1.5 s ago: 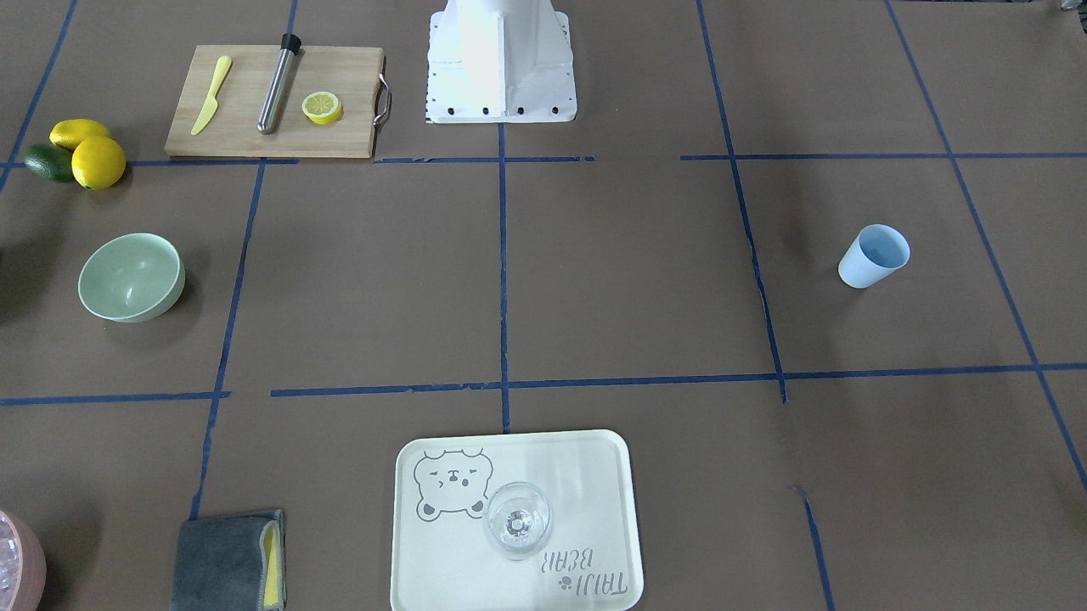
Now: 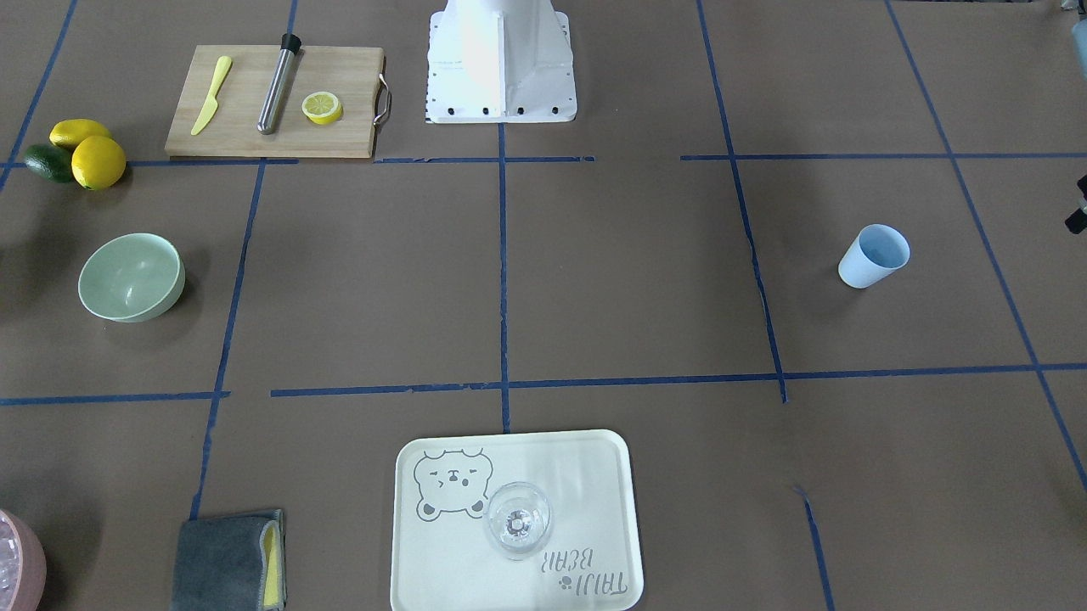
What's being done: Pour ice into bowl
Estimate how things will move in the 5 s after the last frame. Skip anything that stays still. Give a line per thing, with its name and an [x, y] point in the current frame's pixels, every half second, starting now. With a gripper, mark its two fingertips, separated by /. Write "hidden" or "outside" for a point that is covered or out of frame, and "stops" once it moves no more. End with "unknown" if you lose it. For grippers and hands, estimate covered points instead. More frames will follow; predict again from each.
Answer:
pale green bowl: [131, 278] [131, 278] [131, 278] [131, 278] [133, 275] [154, 271] [220, 264] [287, 258] [401, 248] [527, 238] [599, 240]
robot's left gripper: outside/[1074, 228] [1012, 212]/[951, 202] [949, 192]/[894, 190] [952, 182]/[897, 182] [953, 181]/[898, 181] [960, 181]/[904, 183] [933, 181]/[879, 186] [890, 177]/[839, 183] [873, 178]/[825, 187] [886, 190]/[838, 201] [902, 206]/[857, 213]
robot's right gripper: outside [24, 282]/outside [93, 272]/[34, 275] [120, 273]/[62, 276] [114, 279]/[84, 280] [111, 277]/[107, 277] [151, 258]/[148, 258] [245, 262]/[242, 263] [405, 243]/[402, 243] [506, 228]/[503, 228] [563, 244]/[560, 244]

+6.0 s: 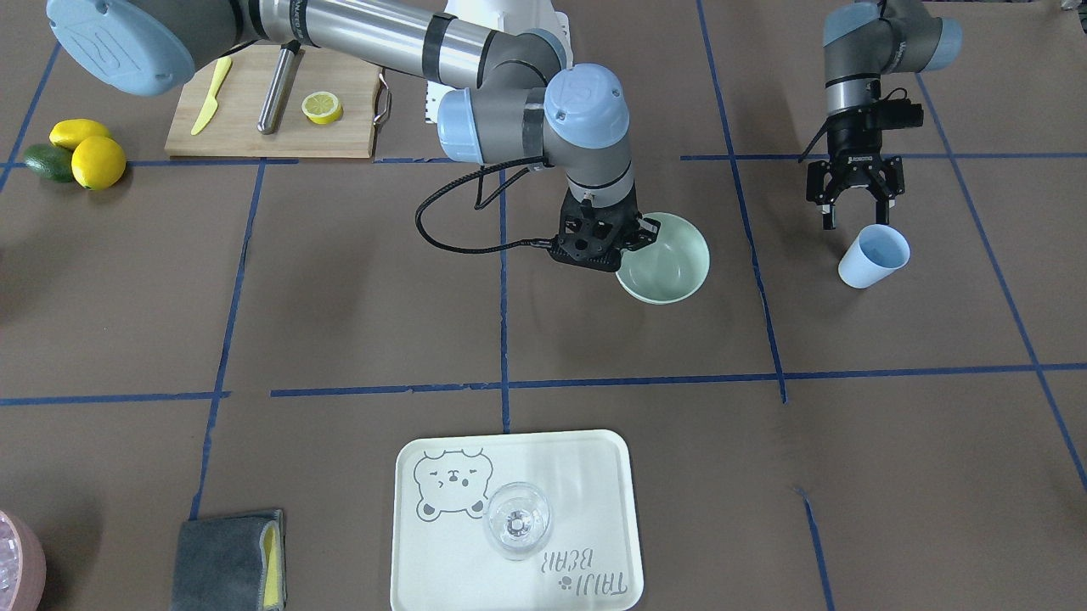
pale green bowl: [662, 258] [660, 267] [657, 276] stops
light blue cup: [873, 256] [873, 256] [873, 256] [874, 257] [877, 258] [879, 261] [881, 266] [882, 271] [858, 275] [815, 278] [797, 278]
ice cubes: hidden hidden hidden hidden hidden hidden hidden [876, 280] [853, 281] [813, 283] [798, 283]
robot's left gripper: [881, 226]/[832, 230] [875, 228]/[825, 232] [884, 234]/[834, 240] [902, 240]/[852, 248] [889, 258]/[840, 267] [904, 271]/[853, 278] [897, 280]/[849, 286] [906, 292]/[862, 295] [884, 298]/[836, 298] [838, 305]/[788, 304] [829, 305]/[777, 306]
robot's right gripper: [617, 255]/[614, 254] [621, 269]/[609, 266] [637, 276]/[593, 268] [645, 274]/[588, 263] [645, 275]/[588, 264] [623, 284]/[565, 272] [582, 296]/[524, 283] [545, 297]/[487, 285] [490, 292]/[432, 283] [436, 277]/[377, 271] [409, 265]/[350, 262]

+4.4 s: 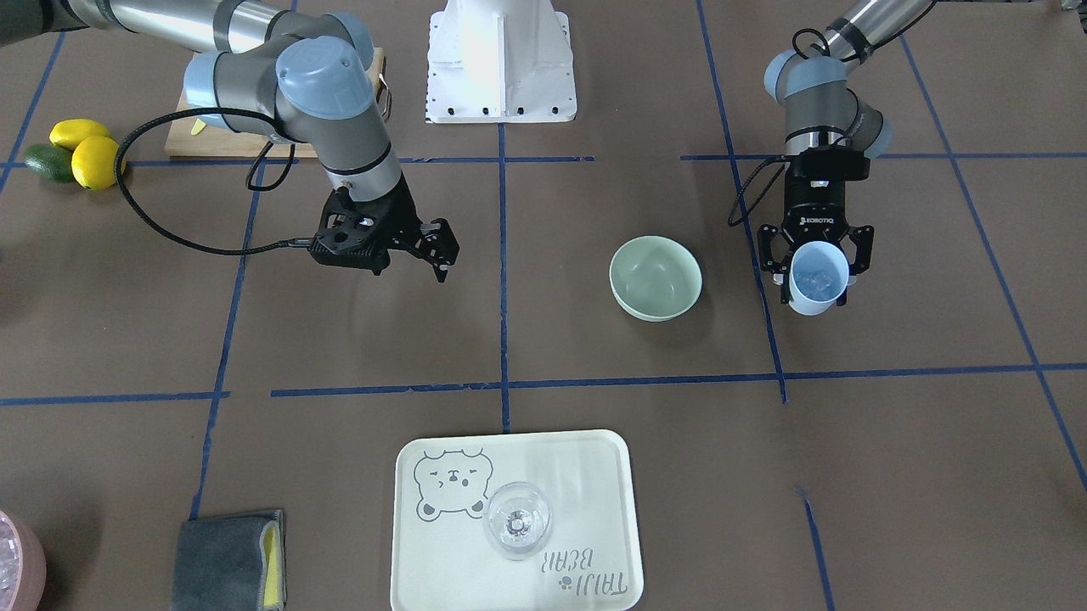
light blue cup: [817, 278] [800, 278] [775, 272] [748, 265] [730, 258] [726, 250] [729, 251] [728, 250] [724, 248] [718, 245] [705, 237]
ice cubes: [815, 283] [800, 283] hidden hidden hidden hidden [669, 275] [664, 278] [656, 284] stops
robot's left gripper: [843, 305]/[792, 303] [830, 305]/[778, 306] [807, 298]/[759, 302] [768, 284]/[727, 292] [757, 277]/[725, 286] [744, 266]/[726, 276] [747, 264]/[740, 275] [738, 265]/[737, 275] [736, 265]/[734, 274] [735, 258]/[725, 270] [735, 254]/[708, 268]
robot's right gripper: [442, 278]/[384, 272] [410, 266]/[351, 263] [409, 262]/[350, 259] [410, 262]/[351, 259] [412, 260]/[353, 257] [413, 259]/[354, 256] [417, 257]/[358, 255] stops

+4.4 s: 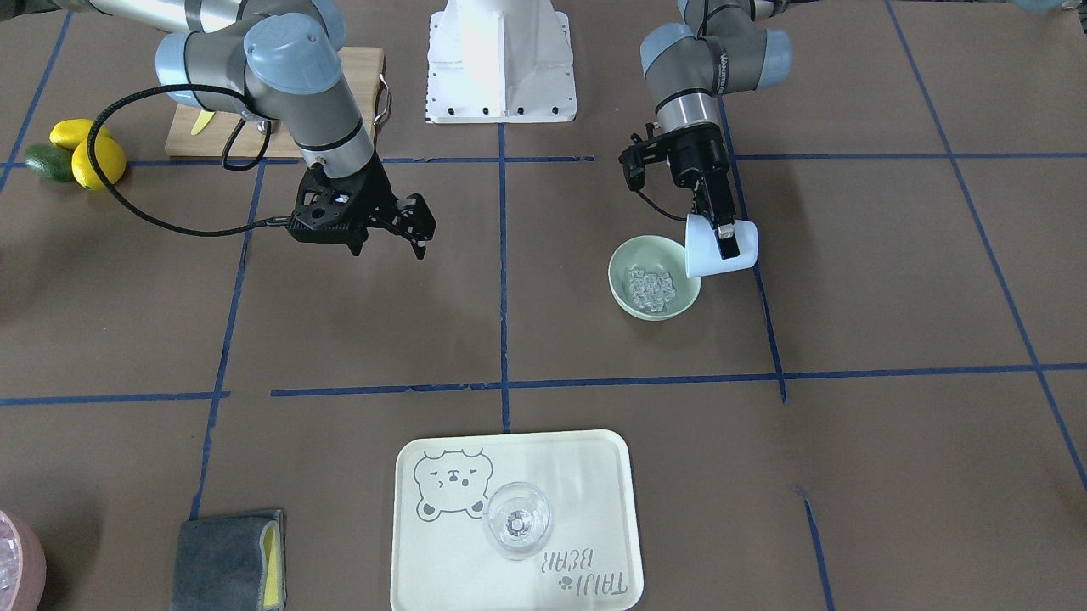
light blue cup: [720, 246] [707, 238] [693, 230] [691, 223] [728, 218] [765, 213] [806, 221] [849, 232] [883, 242] [888, 249] [894, 255]
robot's left gripper: [735, 259]/[727, 270] [736, 255]/[711, 268] [723, 252]/[685, 262] [716, 247]/[670, 254] [720, 245]/[671, 250] [771, 242]/[722, 243] [855, 242]/[809, 240] [894, 258]/[850, 257] [899, 268]/[856, 267] [911, 276]/[867, 276] [913, 280]/[870, 280]
robot's right gripper: [420, 255]/[361, 253] [422, 254]/[363, 252] [423, 253]/[365, 251] [425, 251]/[366, 249] [436, 245]/[378, 243] [459, 235]/[401, 234] [507, 231]/[450, 230] [549, 234]/[491, 233] [579, 240]/[522, 238] [608, 246]/[551, 244] [627, 255]/[569, 253]

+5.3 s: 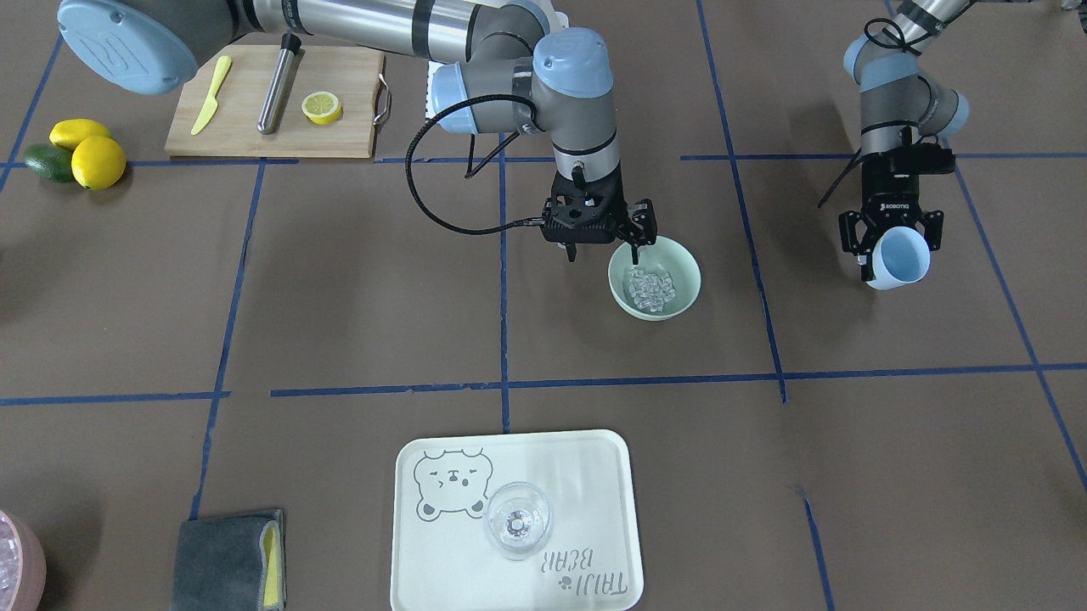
robot's left gripper: [913, 281]/[870, 281] [914, 283]/[870, 283] [923, 283]/[869, 282] [926, 281]/[867, 281] [931, 280]/[871, 279] [931, 278]/[871, 278] [936, 274]/[877, 273] [933, 271]/[875, 268] [935, 259]/[877, 254] [931, 256]/[873, 250] [931, 252]/[872, 245]

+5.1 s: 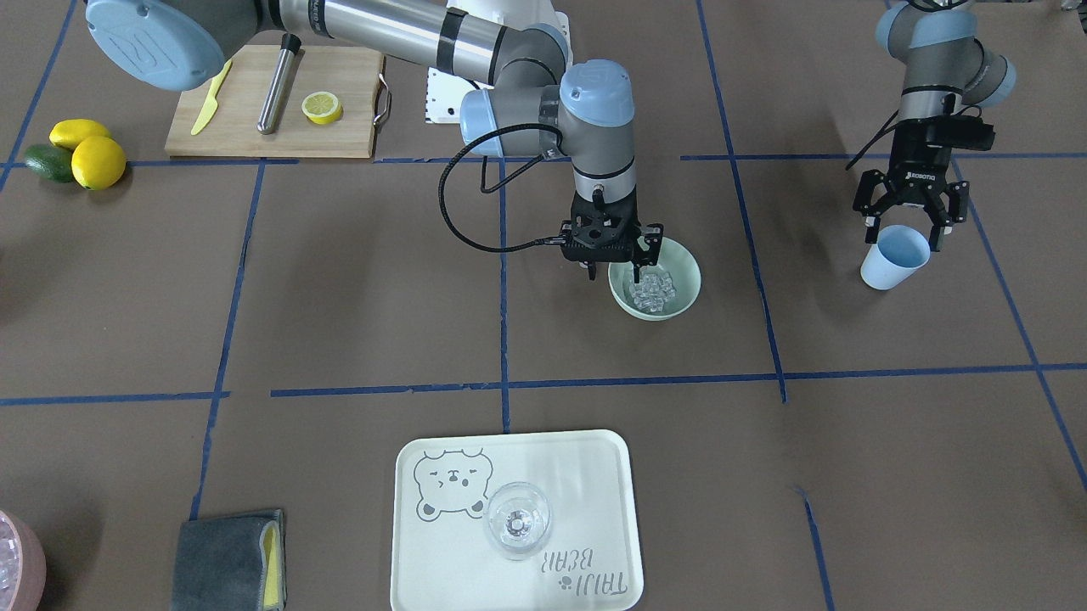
pale green bowl: [654, 278] [661, 274] [668, 270] [662, 266] [644, 263] [561, 263] [427, 265] [310, 271] [203, 278] [110, 284] [105, 287]
ice cubes: [649, 289] [655, 284] [661, 279] [655, 274] [638, 270] [558, 270] [432, 272] [322, 277] [220, 283] [132, 289] [128, 290]
robot's left gripper: [931, 251]/[873, 244] [936, 252]/[877, 245] [952, 255]/[891, 248] [971, 256]/[906, 249] [1013, 267]/[942, 259] [1049, 279]/[970, 275] outside/[1018, 272] outside/[1052, 272] outside/[1070, 269] outside/[1079, 268] outside/[1085, 262]
robot's right gripper: [638, 278]/[591, 275] [625, 278]/[613, 277] [625, 275]/[622, 275] [635, 273]/[632, 273] [621, 271]/[618, 271] [524, 267]/[521, 267] [392, 271]/[389, 272] [248, 289]/[244, 289] [120, 286]/[117, 287] [71, 296]/[68, 296] [61, 301]/[33, 302]

